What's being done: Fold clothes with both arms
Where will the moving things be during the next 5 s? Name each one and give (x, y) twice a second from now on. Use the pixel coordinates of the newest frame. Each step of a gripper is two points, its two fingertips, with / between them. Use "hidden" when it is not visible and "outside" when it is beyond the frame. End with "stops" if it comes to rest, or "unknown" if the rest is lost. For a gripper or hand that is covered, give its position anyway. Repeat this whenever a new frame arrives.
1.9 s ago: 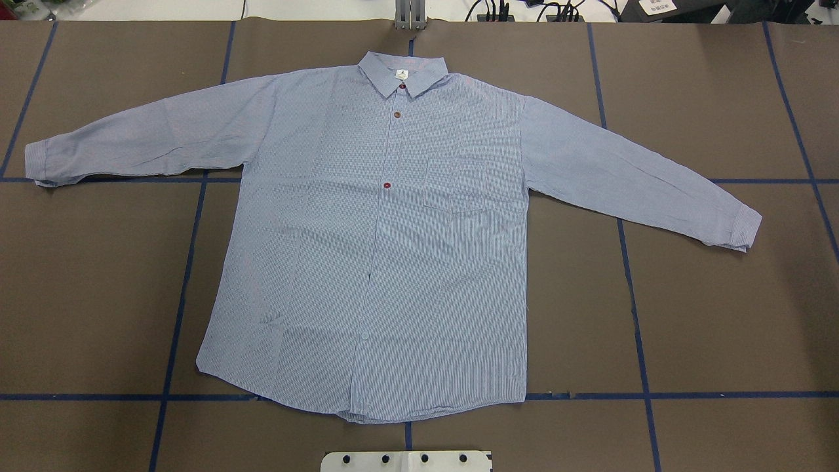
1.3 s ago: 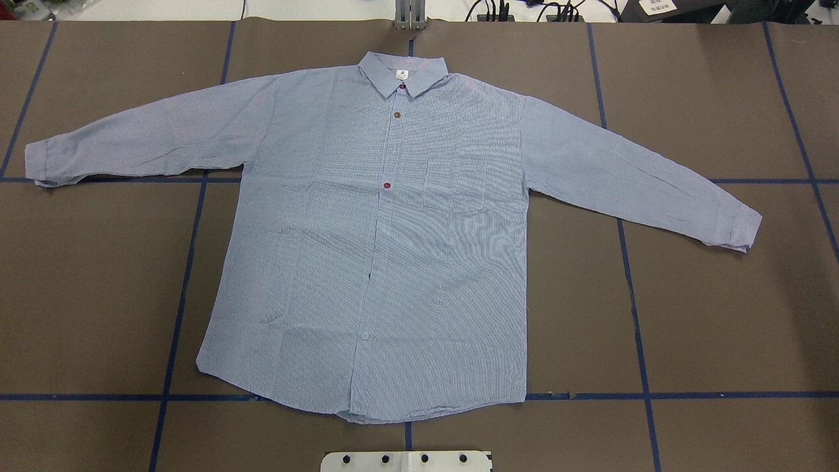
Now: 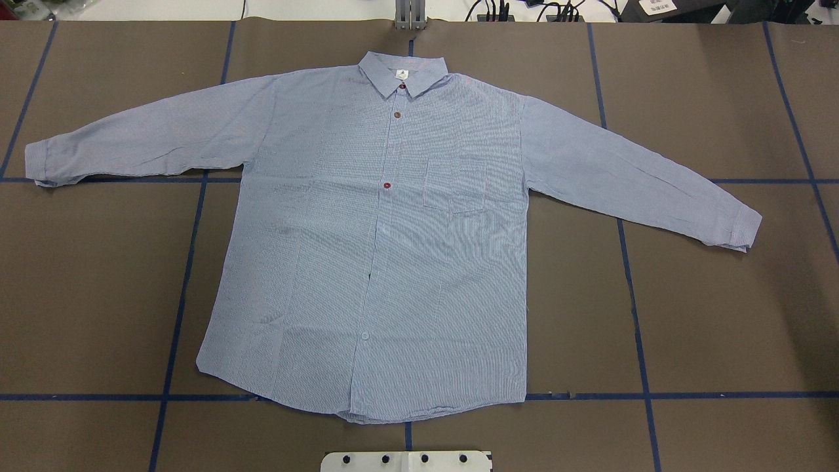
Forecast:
light blue striped shirt: (388, 226) (388, 226) (388, 226) (388, 226) (388, 226) (388, 226) (388, 226) (382, 225) (376, 224) (367, 224) (362, 225)
robot's right gripper: outside (769, 199)/(818, 208) (727, 226)/(771, 237) (731, 234)/(766, 243) (733, 239)/(764, 246) (733, 241)/(752, 246) (738, 242)/(738, 242) (708, 213)/(708, 213) (601, 131)/(602, 131) (510, 69)/(511, 69) (417, 63)/(418, 63)

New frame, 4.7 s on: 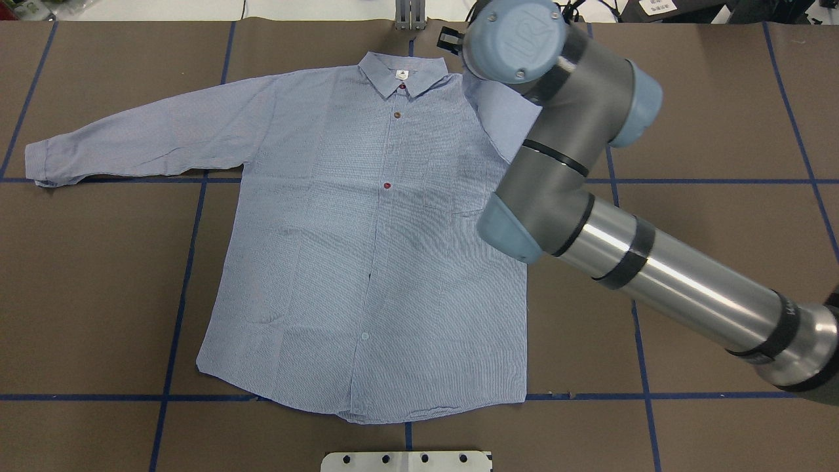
robot's left gripper: outside outside outside outside outside outside outside outside/(26, 153) (7, 157)/(40, 164) (16, 167)/(45, 173) (27, 162)/(54, 168)
robot's right gripper: (471, 57)/(472, 57) (389, 75)/(390, 75) (351, 94)/(351, 94) (306, 90)/(331, 102) (361, 65)/(413, 82) (516, 76)/(579, 81) (616, 106)/(682, 105) stops

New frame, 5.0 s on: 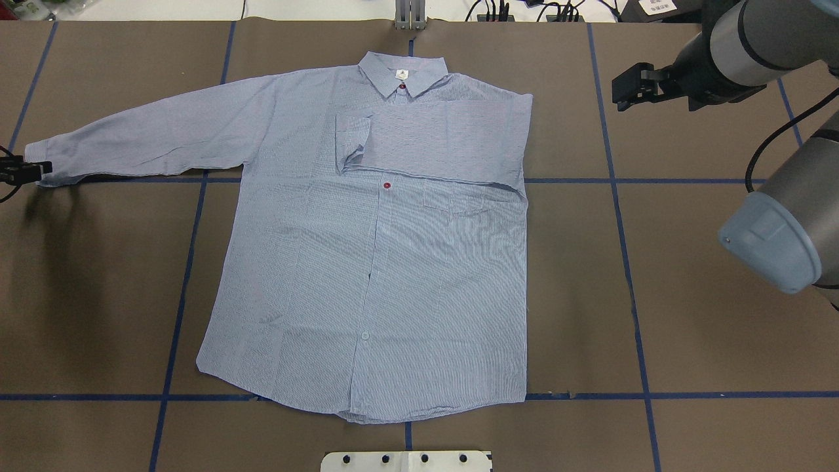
light blue striped shirt: (358, 229) (358, 229) (359, 229) (363, 229) (370, 232) (378, 237) stops
robot's left gripper: (27, 162)/(53, 168) (37, 164)/(50, 166) (63, 156)/(63, 156) (107, 97)/(107, 97) (215, 63)/(215, 63) (350, 84)/(350, 84) (442, 108)/(442, 108) (438, 138)/(468, 135) (342, 152)/(395, 165) (248, 201)/(300, 216) (190, 278)/(237, 285)
robot's right gripper: (621, 105)/(687, 105) (621, 105)/(686, 104) (620, 105)/(686, 104) (620, 104)/(686, 105) (619, 104)/(684, 106) (618, 106)/(683, 108) (615, 109)/(680, 111) (598, 124)/(662, 127) (545, 172)/(607, 183) (503, 267)/(563, 282) (508, 313)/(568, 327)

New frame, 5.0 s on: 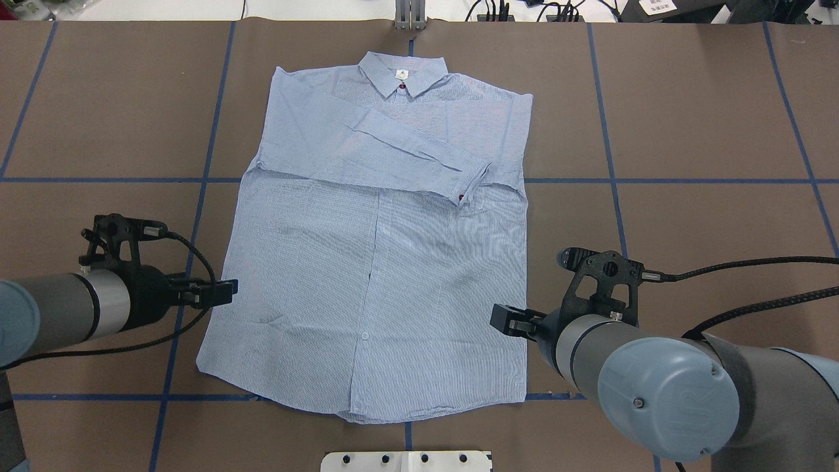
robot's left gripper: (190, 276)/(237, 284) (197, 325)/(241, 327) (192, 332)/(229, 334) (193, 337)/(226, 338) (194, 343)/(221, 342) (195, 350)/(221, 349) (199, 356)/(224, 356) (204, 359)/(220, 359) (211, 358)/(211, 358) stops
robot's right gripper: (508, 313)/(568, 326) (508, 313)/(568, 327) (510, 312)/(570, 326) (512, 312)/(571, 326) (510, 315)/(570, 330) (509, 317)/(569, 331) (510, 318)/(569, 333) (513, 320)/(573, 335) (519, 332)/(578, 346) (515, 363)/(570, 381) (513, 384)/(553, 399)

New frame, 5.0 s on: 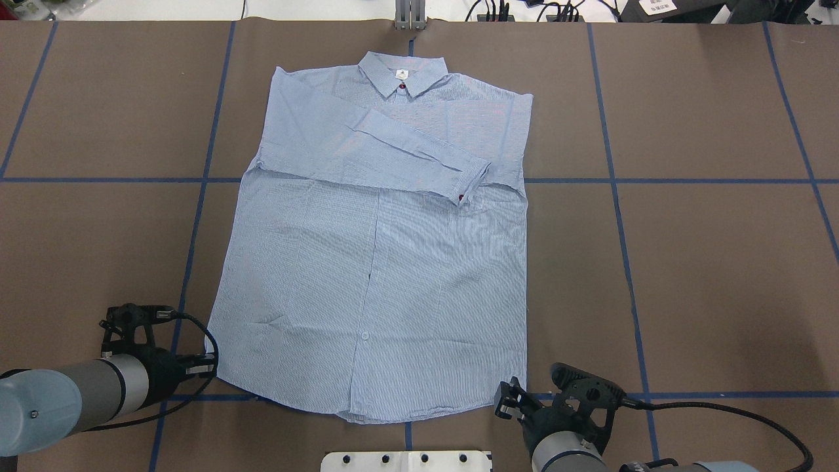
light blue striped shirt: (381, 240) (381, 240) (381, 240) (381, 240) (381, 240) (381, 240) (382, 240) (387, 261) (384, 300) (382, 281) (380, 240)
robot's left gripper: (214, 358)/(214, 358) (212, 358)/(213, 358) (212, 358)/(213, 358) (212, 357)/(213, 357) (212, 357)/(212, 357) (212, 357)/(213, 357) (218, 357)/(219, 357) (239, 376)/(239, 376) (212, 414)/(212, 414) (226, 333)/(227, 333) (209, 243)/(210, 243)
robot's right gripper: (513, 383)/(554, 398) (501, 394)/(543, 409) (507, 394)/(535, 404) (509, 390)/(536, 399) (507, 385)/(530, 393) (502, 385)/(522, 392) (511, 382)/(512, 383) (528, 376)/(529, 377) (563, 393)/(564, 393) (548, 334)/(549, 335) (554, 252)/(555, 252)

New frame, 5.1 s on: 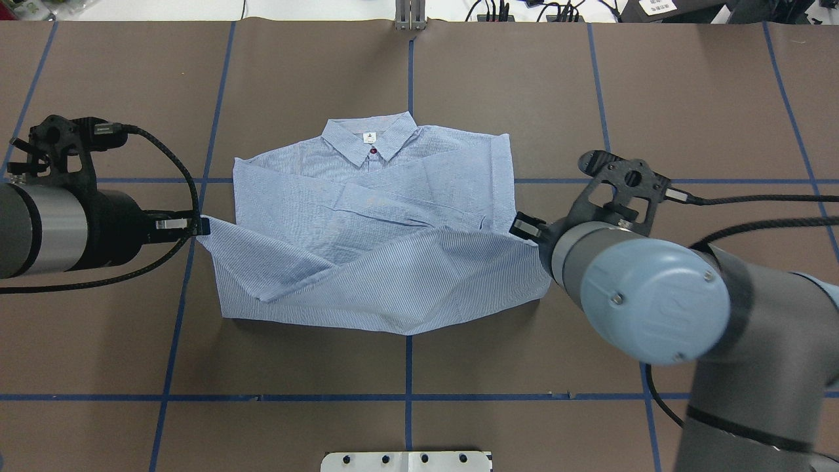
light blue striped shirt: (380, 229) (385, 224) (377, 209) (373, 203) stops
robot's left gripper: (207, 228)/(207, 228) (255, 171)/(256, 171) (230, 121)/(230, 121) (218, 115)/(219, 115) (221, 114)/(227, 116) (195, 118)/(238, 135) (193, 195)/(236, 210) (214, 242)/(254, 256) (218, 253)/(253, 265) (234, 266)/(256, 274) (227, 262)/(227, 263)
robot's right gripper: (545, 233)/(547, 234) (523, 183)/(524, 183) (510, 151)/(511, 151) (491, 137)/(492, 138) (501, 132)/(503, 133) (510, 113)/(546, 123) (510, 111)/(556, 123) (514, 116)/(561, 128) (512, 122)/(558, 134) stops

